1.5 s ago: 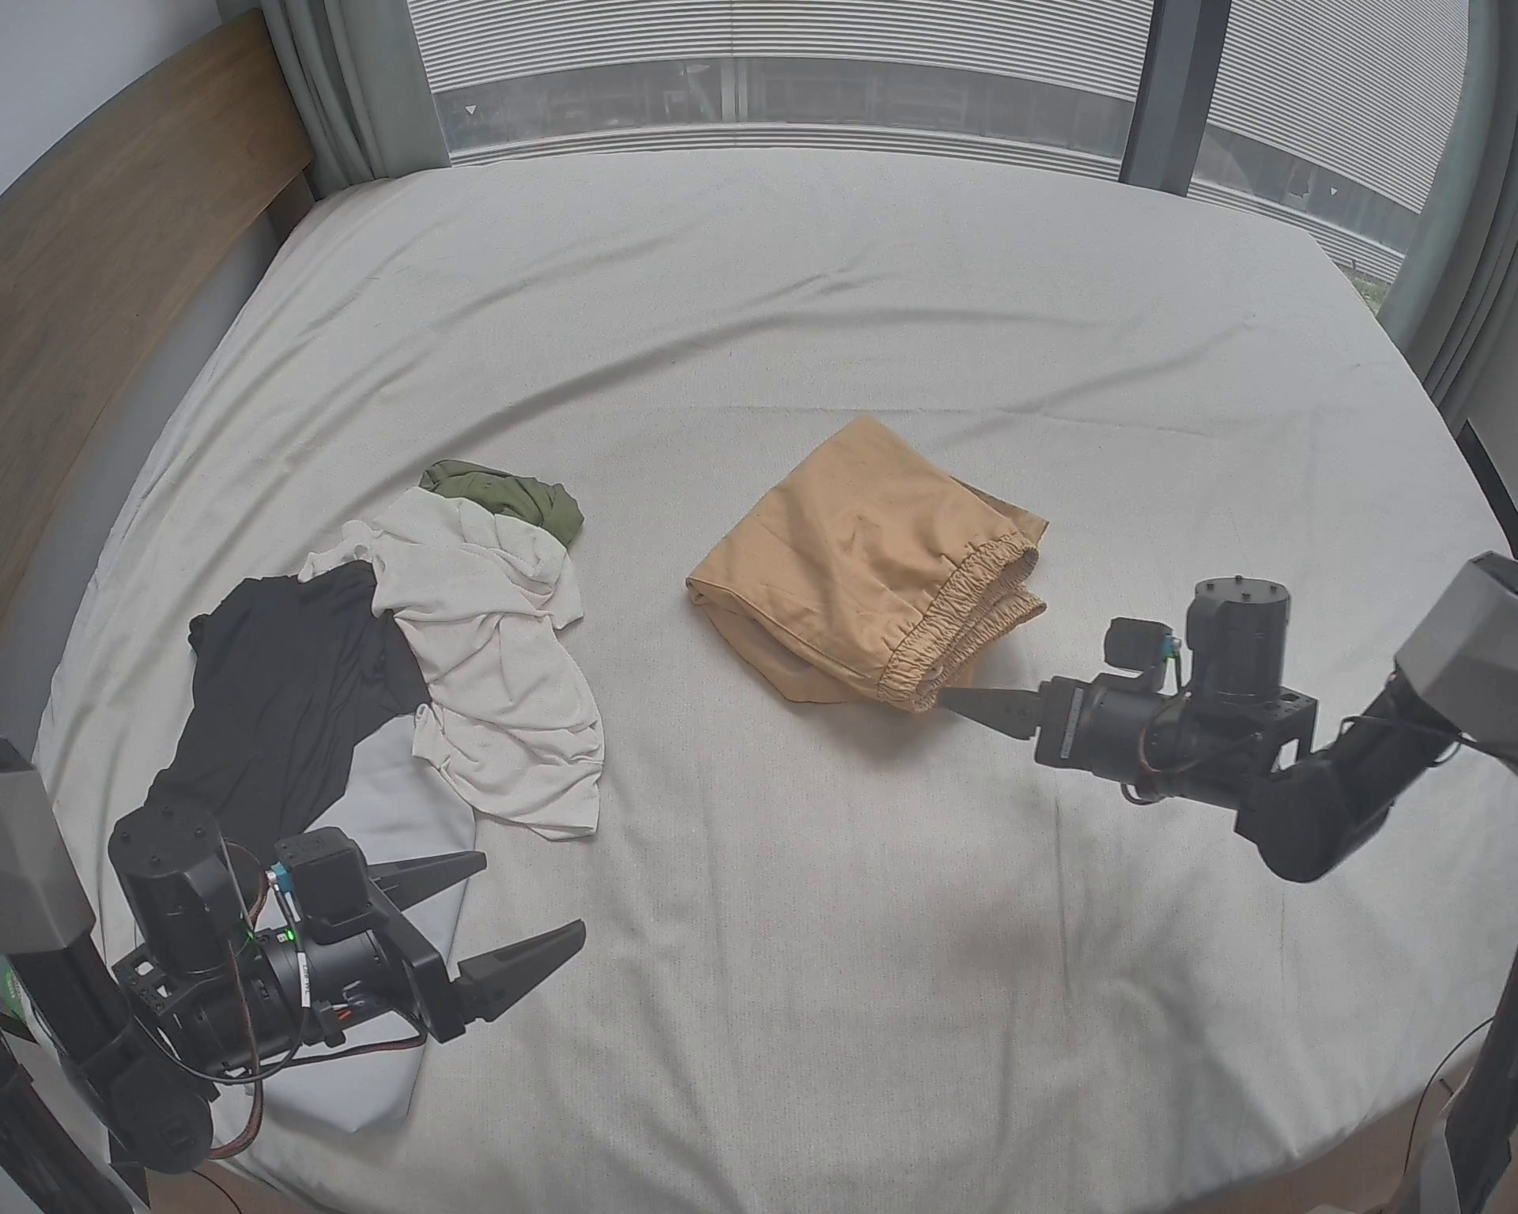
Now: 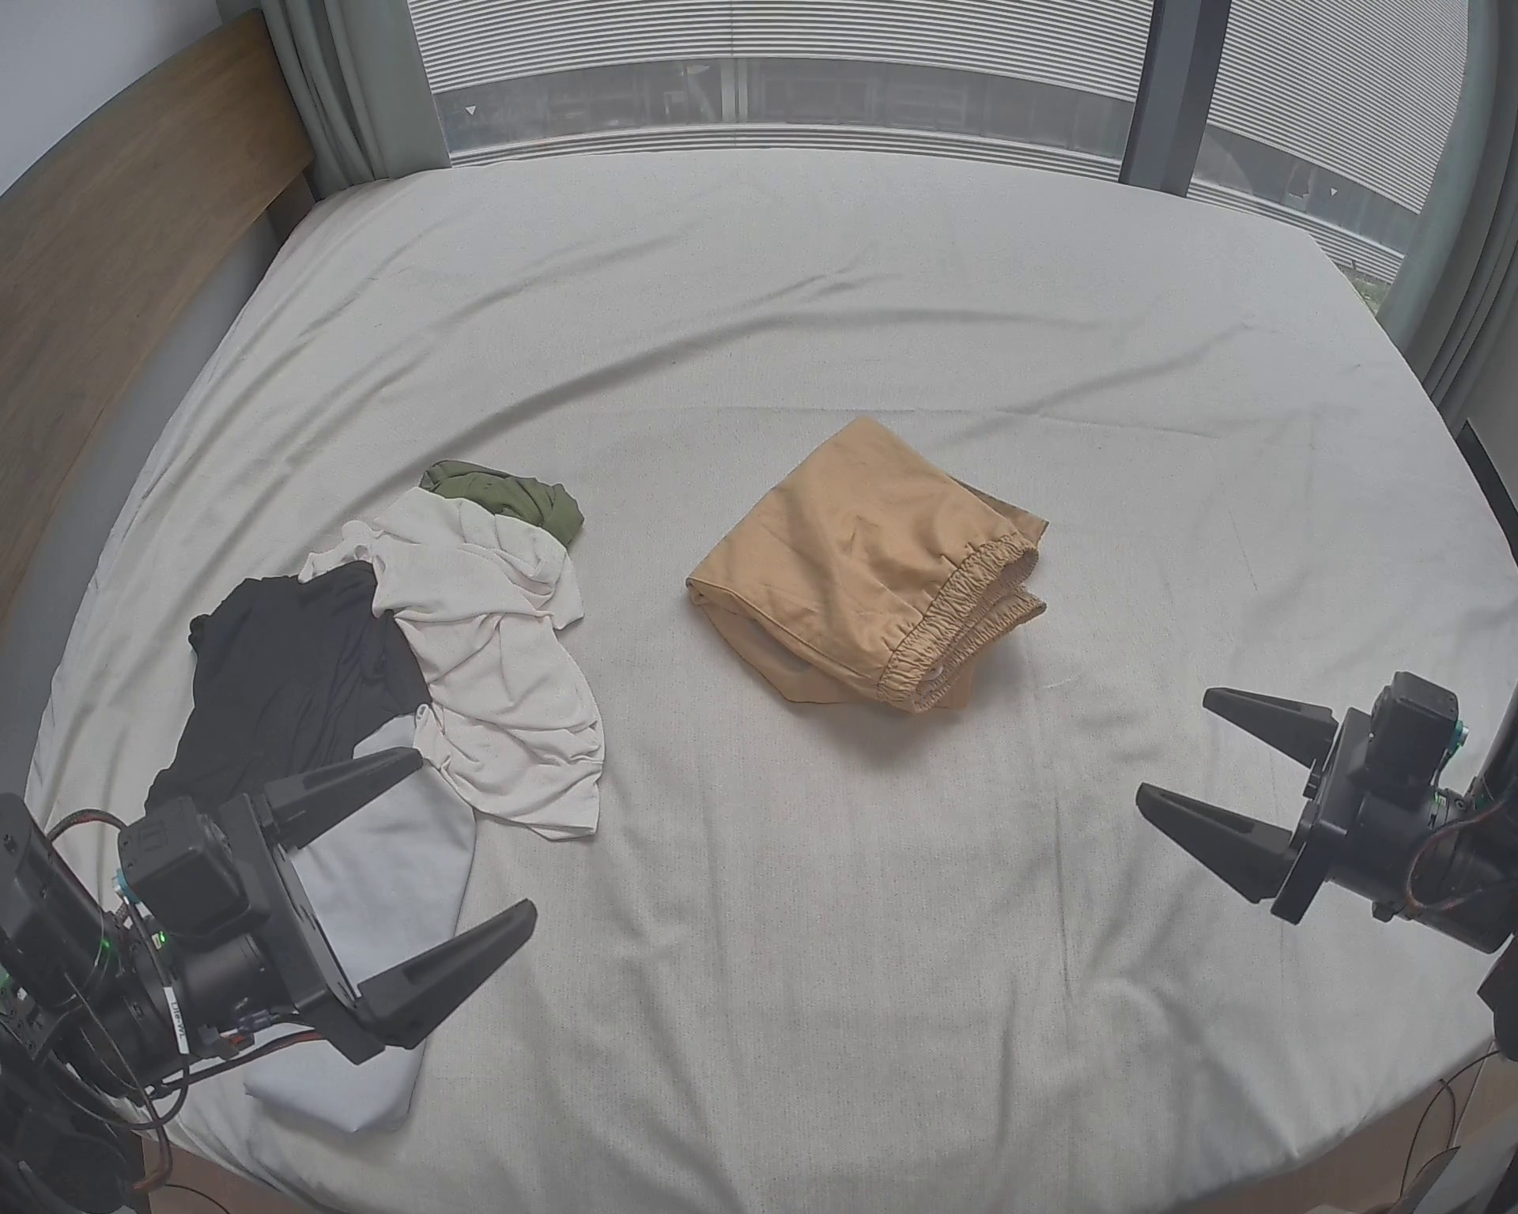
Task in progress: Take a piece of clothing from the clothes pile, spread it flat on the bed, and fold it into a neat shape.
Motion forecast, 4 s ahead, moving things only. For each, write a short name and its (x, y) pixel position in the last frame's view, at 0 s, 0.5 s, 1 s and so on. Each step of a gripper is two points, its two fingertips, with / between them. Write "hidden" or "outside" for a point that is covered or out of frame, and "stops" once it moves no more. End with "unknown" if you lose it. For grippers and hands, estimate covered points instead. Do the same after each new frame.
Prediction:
robot's left gripper: (415, 766)/(523, 917) (370, 859)/(471, 1019) (240, 1000)/(331, 1153) (180, 1057)/outside (153, 1047)/(252, 1197) (126, 1023)/(235, 1157) (78, 1005)/(192, 1089) (69, 1016)/(177, 1078) (69, 1016)/(176, 1078)
robot's right gripper: (1150, 786)/(1216, 692) (1198, 832)/(1262, 735) (1328, 840)/(1388, 758) (1397, 994)/(1449, 900) (1395, 1082)/(1453, 977) (1413, 1047)/(1485, 963) (1432, 1014)/(1508, 963) stops

